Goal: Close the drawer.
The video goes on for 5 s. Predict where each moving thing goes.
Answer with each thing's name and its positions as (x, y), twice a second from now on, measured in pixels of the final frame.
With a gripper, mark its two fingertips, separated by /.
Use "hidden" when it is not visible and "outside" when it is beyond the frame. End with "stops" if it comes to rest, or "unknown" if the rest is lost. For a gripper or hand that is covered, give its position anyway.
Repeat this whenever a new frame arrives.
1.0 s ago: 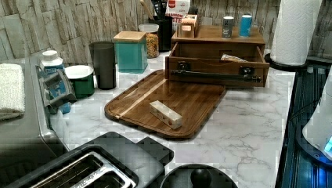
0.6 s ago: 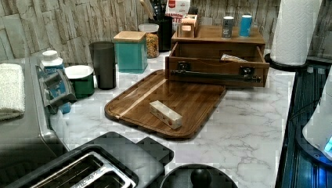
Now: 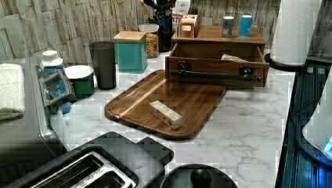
wooden drawer with metal handle: (216, 62) (216, 62) (216, 62) (216, 62) (216, 62) (216, 62) (216, 61) (216, 59) (216, 58) (217, 54) (217, 50)
black robot gripper: (163, 25)/(163, 22) (163, 43)/(163, 39) (164, 57)/(164, 53) (168, 70)/(168, 67) (183, 86)/(183, 83) (203, 98)/(202, 95) (209, 96)/(209, 93) (212, 89)/(212, 87) (215, 83)/(215, 81) (208, 76)/(208, 73) (207, 70)/(207, 68)

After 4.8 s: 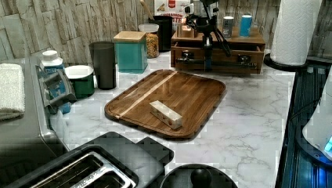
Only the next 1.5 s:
black robot gripper: (208, 72)/(208, 70) (207, 68)/(207, 65) stops

